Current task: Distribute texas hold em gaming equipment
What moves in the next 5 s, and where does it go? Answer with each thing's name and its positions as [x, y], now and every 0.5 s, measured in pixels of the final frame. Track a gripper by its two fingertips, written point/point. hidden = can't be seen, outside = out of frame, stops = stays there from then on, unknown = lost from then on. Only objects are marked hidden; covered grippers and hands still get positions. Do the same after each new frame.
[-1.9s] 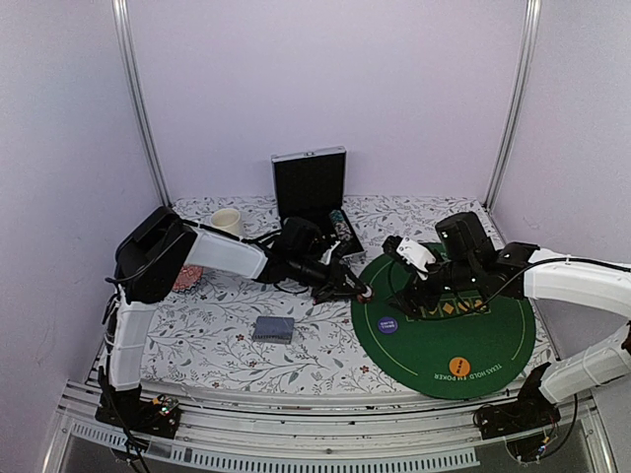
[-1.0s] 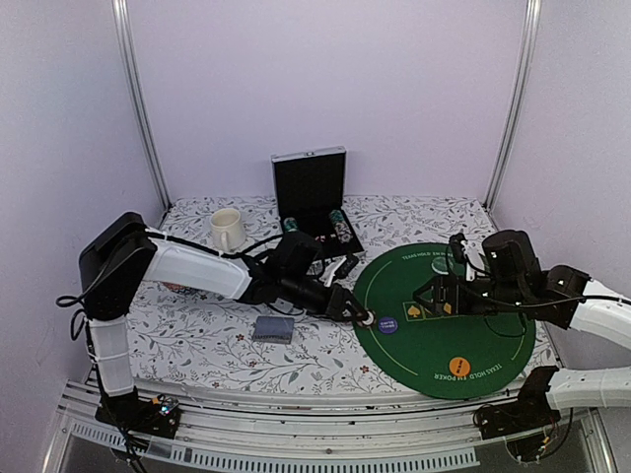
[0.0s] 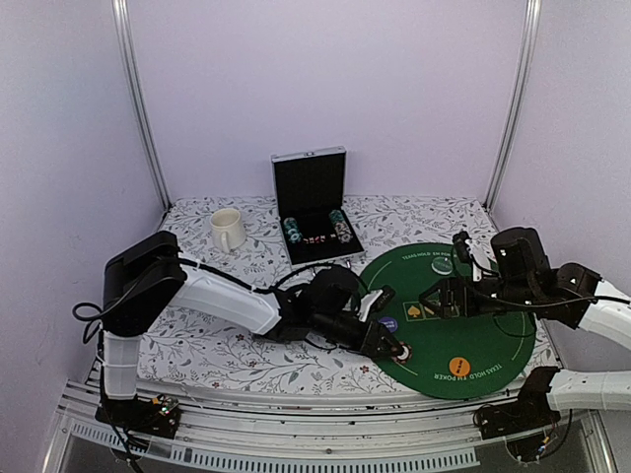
red and black poker chip stack: [401, 353] [376, 337] [353, 322] [352, 320] [352, 318] [351, 316] [350, 316] [354, 314] [366, 311] [393, 322] [430, 343]
red and black poker chip: [400, 354] [376, 338] [352, 323] [352, 322] hidden hidden hidden hidden [360, 323] stops
red and black poker chip: [400, 355] [376, 339] [352, 324] [351, 323] hidden hidden hidden hidden [347, 323] stops
robot's left gripper: [392, 348]/[400, 349] [351, 321]/[358, 318] [345, 321]/[352, 317] [345, 320]/[352, 317] [345, 320]/[353, 316] [345, 318]/[352, 314] [345, 318]/[352, 314] [340, 325]/[351, 320] [336, 324]/[348, 319] [332, 319]/[345, 317] [335, 312]/[348, 313]
robot's right gripper: [419, 299]/[450, 296] [388, 298]/[407, 265] [362, 341]/[368, 301] [349, 339]/[351, 306] [348, 333]/[350, 310] [349, 327]/[351, 312] [349, 327]/[352, 311] [354, 329]/[357, 314] [359, 324]/[362, 309] [400, 332]/[401, 315] [429, 356]/[428, 341]

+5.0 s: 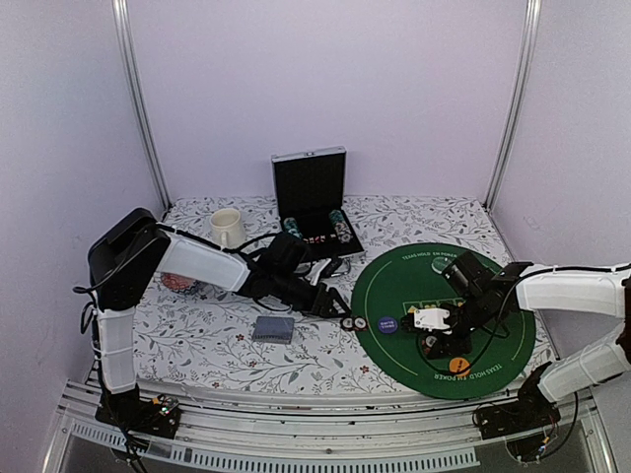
red and black poker chip: [360, 323] [360, 323] [360, 323] [360, 323] [360, 323] [360, 323] [360, 323] hidden [359, 329] [360, 327] [380, 332]
robot's left gripper: [336, 312]/[348, 313] [330, 312]/[344, 316] [330, 311]/[343, 315] [328, 311]/[342, 315] [317, 282]/[331, 287] [279, 260]/[294, 263] [275, 264]/[291, 267] [274, 264]/[290, 267] stops
robot's right gripper: [429, 356]/[428, 340] [433, 366]/[431, 350] [433, 367]/[431, 347] [428, 355]/[425, 314] [387, 250]/[409, 216] [353, 324]/[373, 300] [349, 328]/[360, 314] [349, 335]/[356, 324] [356, 338]/[365, 323] [355, 336]/[362, 325] [370, 332]/[380, 322]

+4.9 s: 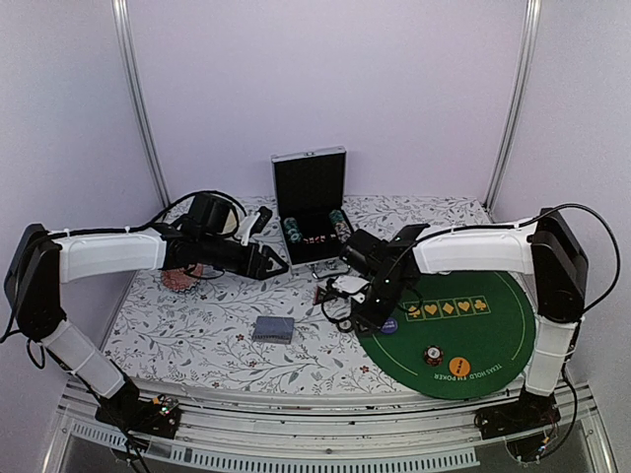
red and black poker chip: [362, 325] [434, 353] [435, 352] [437, 353] [437, 353] hidden hidden hidden [437, 352] stops
robot's left gripper: [271, 265]/[286, 268] [271, 269]/[286, 272] [270, 269]/[285, 272] [270, 269]/[285, 272] [270, 270]/[285, 273] [270, 270]/[285, 273] [270, 270]/[284, 273] [254, 256]/[269, 259] [246, 254]/[262, 257] stops
robot's right gripper: [359, 334]/[367, 323] [424, 353]/[438, 346] [427, 351]/[442, 346] [425, 355]/[448, 346] [422, 362]/[450, 351] [428, 360]/[442, 355] [416, 354]/[449, 341] [340, 312]/[367, 296] [337, 331]/[355, 317] [333, 336]/[352, 320] [332, 337]/[342, 328]

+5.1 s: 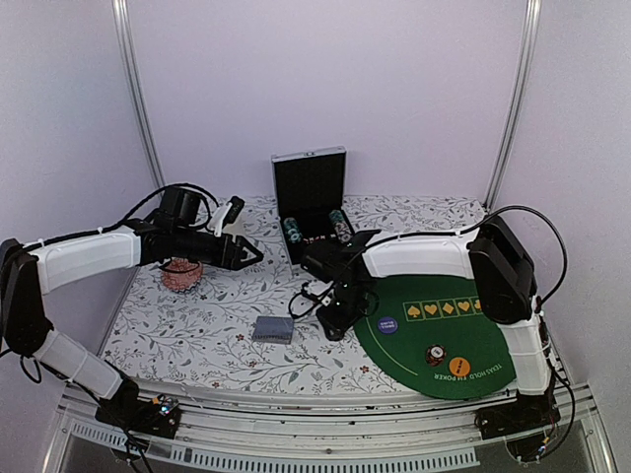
red and black poker chip: [335, 333] [377, 322] [442, 349] [438, 348] [439, 349] [440, 350] hidden hidden [439, 350] stops
robot's left gripper: [246, 255]/[261, 257] [245, 255]/[260, 258] [245, 257]/[260, 260] [245, 257]/[260, 260] [245, 258]/[260, 260] [245, 257]/[259, 260] [244, 257]/[259, 260] [244, 257]/[259, 260] [250, 246]/[264, 249] [300, 215]/[314, 226] [334, 219]/[347, 235]
robot's right gripper: [330, 338]/[340, 329] [388, 325]/[401, 319] [433, 351]/[448, 348] [430, 349]/[445, 346] [431, 350]/[447, 346] [420, 356]/[456, 348] [424, 361]/[446, 355] [424, 361]/[445, 354] [404, 321]/[441, 310] [400, 265]/[431, 257] [408, 264]/[437, 257]

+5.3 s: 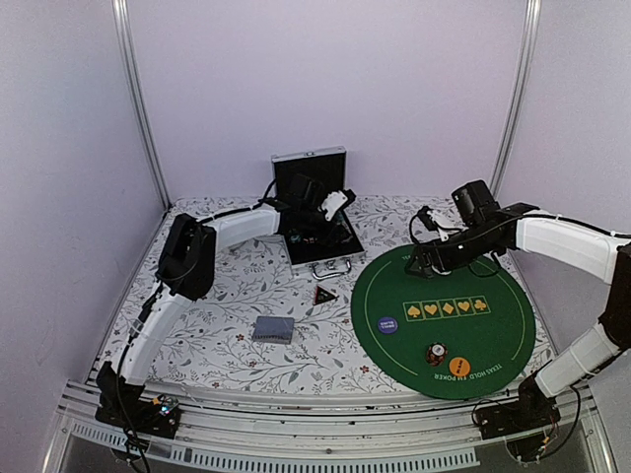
robot's left gripper: [336, 221]/[348, 236] [338, 224]/[349, 238] [340, 226]/[348, 241] [339, 225]/[348, 242] [342, 230]/[347, 245] [343, 234]/[344, 237] [342, 239]/[342, 239] [343, 237]/[343, 237] [326, 226]/[327, 226] [315, 226]/[315, 227] [311, 241]/[311, 241]
robot's right gripper: [406, 271]/[433, 264] [404, 278]/[431, 271] [404, 280]/[430, 273] [404, 281]/[430, 274] [404, 284]/[430, 278] [405, 286]/[431, 281] [405, 284]/[431, 279] [382, 242]/[407, 244] [355, 223]/[369, 228] [352, 243]/[361, 246] [336, 257]/[343, 258]

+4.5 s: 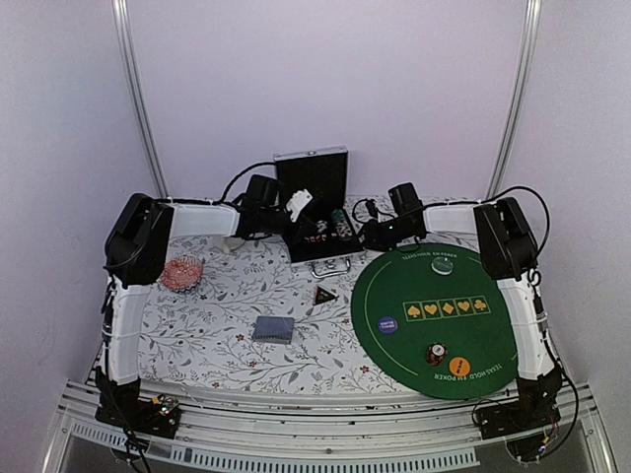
aluminium poker chip case: [317, 211] [305, 214] [299, 221] [293, 229] [291, 231] [292, 231] stops
black and red triangular marker: [323, 295] [323, 295] [325, 300] [328, 306] stops
robot's left gripper: [314, 228]/[315, 229] [311, 241]/[311, 242] [315, 251]/[315, 252] [319, 255]/[319, 256] [318, 256]/[318, 256] [313, 258]/[314, 263] [310, 241]/[317, 256] [314, 233]/[323, 252] [319, 239]/[325, 255] [316, 242]/[322, 261] [318, 243]/[324, 260]
robot's right gripper: [351, 244]/[359, 247] [336, 257]/[343, 258] [331, 268]/[338, 269] [327, 274]/[336, 275] [327, 274]/[338, 275] [336, 256]/[348, 259] [342, 258]/[355, 261] [349, 255]/[362, 258] stops

